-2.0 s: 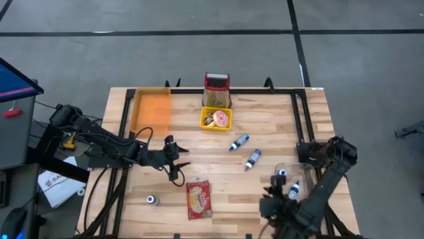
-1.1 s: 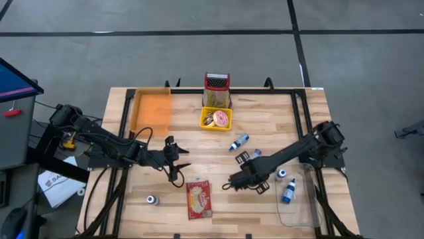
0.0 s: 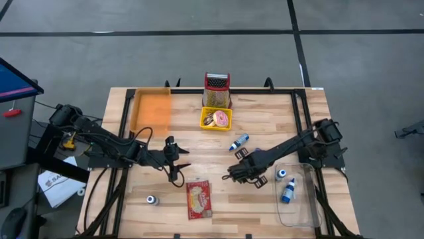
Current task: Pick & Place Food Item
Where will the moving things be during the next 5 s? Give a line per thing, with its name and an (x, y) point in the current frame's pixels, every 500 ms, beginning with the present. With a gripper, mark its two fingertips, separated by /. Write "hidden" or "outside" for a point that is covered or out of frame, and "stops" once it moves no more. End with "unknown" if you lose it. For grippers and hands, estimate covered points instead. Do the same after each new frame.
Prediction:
navy-labelled dropper bottle: (253, 159) hidden hidden hidden hidden hidden hidden (290, 183) stops
bright blue dropper bottle: (289, 191) (289, 191) (289, 191) (289, 191) (289, 191) (289, 191) (292, 192) (298, 194) (301, 197) stops
robot's right gripper: (249, 171)/(246, 166) (249, 166)/(248, 165) (234, 165)/(234, 164) (236, 186)/(236, 186) (264, 190)/(264, 190) (271, 193)/(271, 193) (273, 192)/(273, 190) (269, 189)/(269, 186) (245, 172)/(245, 170) (232, 160)/(230, 154) (230, 155)/(226, 147)

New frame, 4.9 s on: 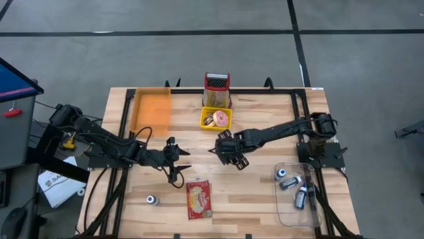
robot's right gripper: (230, 156)/(225, 147) (234, 153)/(230, 147) (234, 150)/(233, 148) (232, 148)/(232, 148) (226, 166)/(226, 166) (247, 179)/(247, 179) (259, 189)/(259, 189) (268, 191)/(268, 191) (268, 191)/(268, 187) (246, 192)/(246, 186) (230, 209)/(229, 202)

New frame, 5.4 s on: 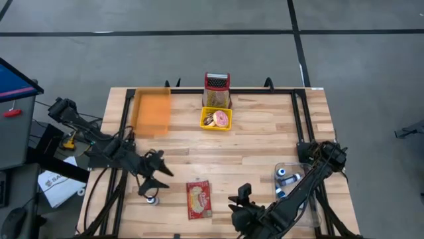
purple dropper bottle: (152, 200) (152, 200) (152, 200) (152, 200) (152, 200) (152, 200) (153, 199) (158, 198) (176, 191) (198, 178) (213, 169)
robot's left gripper: (175, 175)/(171, 186) (151, 180)/(151, 189) (137, 184)/(139, 193) (134, 197)/(135, 208) (140, 202)/(140, 213) (145, 196)/(145, 207) (152, 196)/(152, 207) (156, 195)/(156, 202) (177, 189)/(177, 194) (194, 175)/(194, 181) (208, 164)/(209, 170)
robot's right gripper: (229, 205)/(229, 198) (229, 201)/(229, 194) (230, 203)/(230, 196) (231, 203)/(231, 196) (230, 202)/(230, 195) (233, 205)/(233, 198) (233, 204)/(233, 197) (233, 204)/(234, 197) (234, 203)/(235, 196) (231, 193)/(232, 187) (227, 185)/(231, 173)

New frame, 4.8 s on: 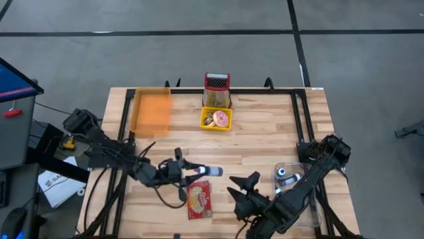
purple dropper bottle: (209, 171) (219, 167) (220, 167) (220, 167) (218, 168) (217, 170) (233, 175) (258, 180) (283, 186) (293, 189) (292, 190)
robot's left gripper: (204, 168)/(205, 174) (212, 163)/(213, 168) (213, 162)/(213, 168) (213, 162)/(213, 167) (213, 163)/(213, 169) (208, 162)/(207, 181) (186, 161)/(185, 181) (185, 157)/(185, 176) stops
robot's right gripper: (228, 187)/(230, 178) (223, 183)/(228, 169) (219, 168)/(225, 156) (217, 167)/(222, 157) (217, 165)/(220, 160) (218, 167)/(220, 162) (233, 179)/(235, 173) (262, 185)/(265, 180) (284, 189)/(287, 184) (292, 192)/(296, 186) (290, 193)/(296, 184)

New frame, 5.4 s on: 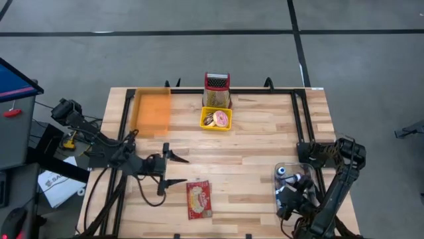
red food packet: (199, 200) (199, 200) (199, 200) (199, 200) (199, 200) (200, 201) (202, 203) (206, 202) (210, 178) (196, 137) (176, 113)
robot's left gripper: (189, 162)/(188, 179) (181, 172)/(181, 186) (176, 170)/(179, 176) (179, 175)/(181, 181) (189, 180)/(192, 187) (192, 185)/(193, 190) (192, 188)/(192, 188) (198, 186)/(198, 186) (209, 177)/(209, 177) (197, 137)/(197, 137) (180, 107)/(180, 107)
robot's right gripper: (280, 190)/(286, 182) (258, 204)/(262, 193) (250, 201)/(254, 192) (249, 203)/(252, 194) stops

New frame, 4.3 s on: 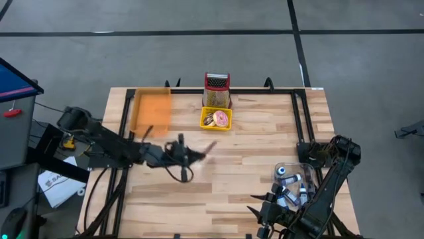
red food packet: (206, 151) (182, 116) (168, 107) (154, 99) (146, 95) (146, 100) (147, 104) (147, 105) (148, 106) (151, 110) (152, 111)
robot's left gripper: (207, 159)/(207, 159) (184, 116)/(184, 116) (170, 89)/(170, 89) (152, 76)/(152, 76) (144, 81)/(144, 81) (148, 94)/(148, 94) (152, 101)/(152, 101) (155, 105)/(155, 105) (155, 107)/(155, 107) (159, 103)/(161, 103) (183, 136)/(183, 138)

